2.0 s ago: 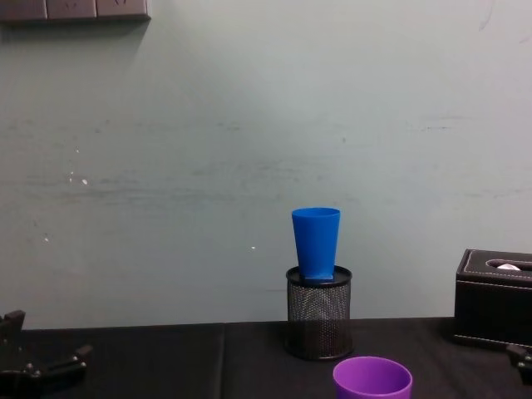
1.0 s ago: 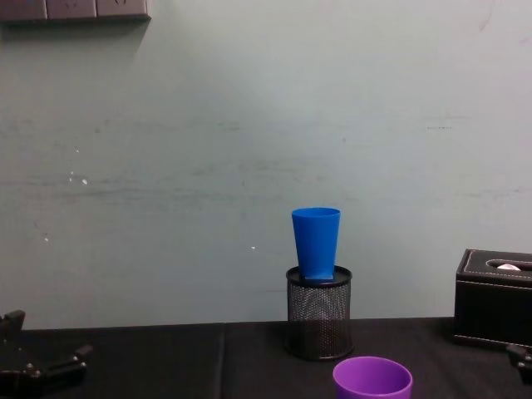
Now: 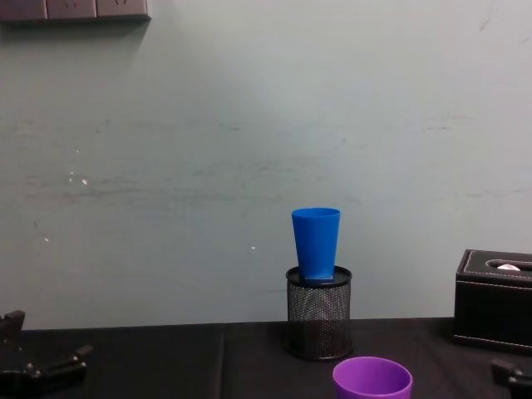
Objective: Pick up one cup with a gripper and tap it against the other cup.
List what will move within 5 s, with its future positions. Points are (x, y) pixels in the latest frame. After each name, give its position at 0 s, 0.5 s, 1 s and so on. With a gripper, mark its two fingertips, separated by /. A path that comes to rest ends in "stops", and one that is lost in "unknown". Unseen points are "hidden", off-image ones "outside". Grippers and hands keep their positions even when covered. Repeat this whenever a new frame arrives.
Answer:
purple plastic cup: (372, 389) (372, 389) (372, 389) (372, 389) (372, 389) (372, 389) (372, 389) (372, 389) (371, 388) (370, 383) (392, 353)
robot's right gripper: (496, 372)/outside outside/(516, 360) outside/(471, 380) outside/(429, 384) outside/(408, 379) outside/(392, 373) outside/(387, 375) outside/(382, 377) outside/(379, 378) (339, 397)/(378, 369) (365, 340)/(405, 321)

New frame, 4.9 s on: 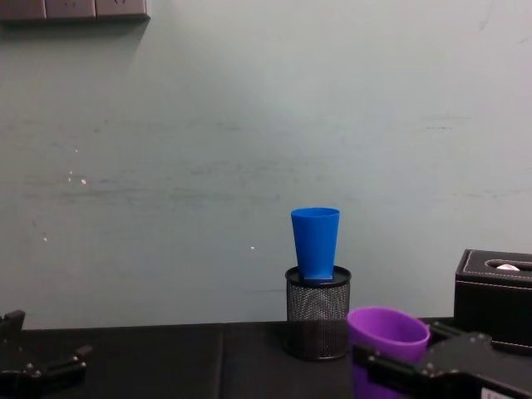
purple plastic cup: (387, 358) (415, 332) (399, 308) (377, 289) (362, 273) (354, 263) (350, 256) (350, 252) (351, 250) (352, 248) (349, 243)
robot's right gripper: (355, 353)/(395, 331) (386, 318)/(426, 300) (381, 295)/(419, 279) (351, 275)/(388, 262) (337, 261)/(373, 248) (331, 251)/(366, 238) (327, 243)/(361, 230) (328, 244)/(362, 231) (329, 243)/(364, 230) (329, 236)/(364, 223) (326, 230)/(361, 217)

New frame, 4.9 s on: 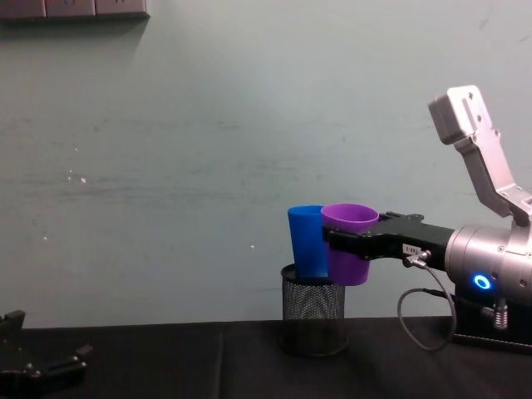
purple plastic cup: (349, 244) (350, 241) (350, 240) (349, 238) (348, 235) (346, 233) (342, 231) (338, 229) (338, 227) (341, 226) (359, 235)
robot's right gripper: (326, 232)/(361, 219) (328, 230)/(362, 217) (328, 229)/(362, 217) (327, 226)/(361, 214) (326, 223)/(360, 211) (324, 221)/(357, 208) (321, 219)/(355, 206) (317, 218)/(351, 205) (317, 216)/(351, 204) (319, 214)/(352, 202) (335, 223)/(369, 210)

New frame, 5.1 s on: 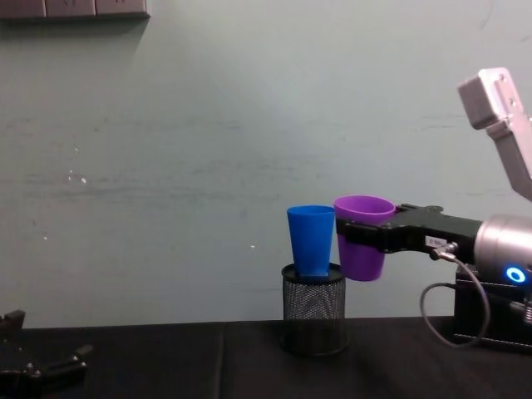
purple plastic cup: (363, 237) (388, 253) (405, 269) (419, 286) (426, 304) (424, 328) (421, 355) (412, 372) (406, 379) (405, 381) (404, 386)
robot's right gripper: (341, 225)/(376, 212) (365, 241)/(400, 228) (380, 257)/(415, 244) (393, 271)/(430, 258) (400, 283)/(437, 269) (395, 312)/(432, 296) (393, 341)/(430, 322) (382, 370)/(418, 348) (378, 382)/(414, 359) (376, 385)/(412, 361) (372, 390)/(420, 358)

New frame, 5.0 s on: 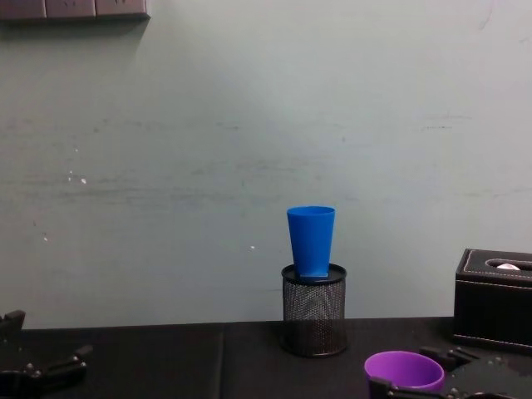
robot's right gripper: (372, 390)/(420, 358) (372, 389)/(420, 357) (381, 346)/(430, 318) (435, 320)/(491, 305) (455, 344)/(515, 327) (461, 358)/(521, 339) stops

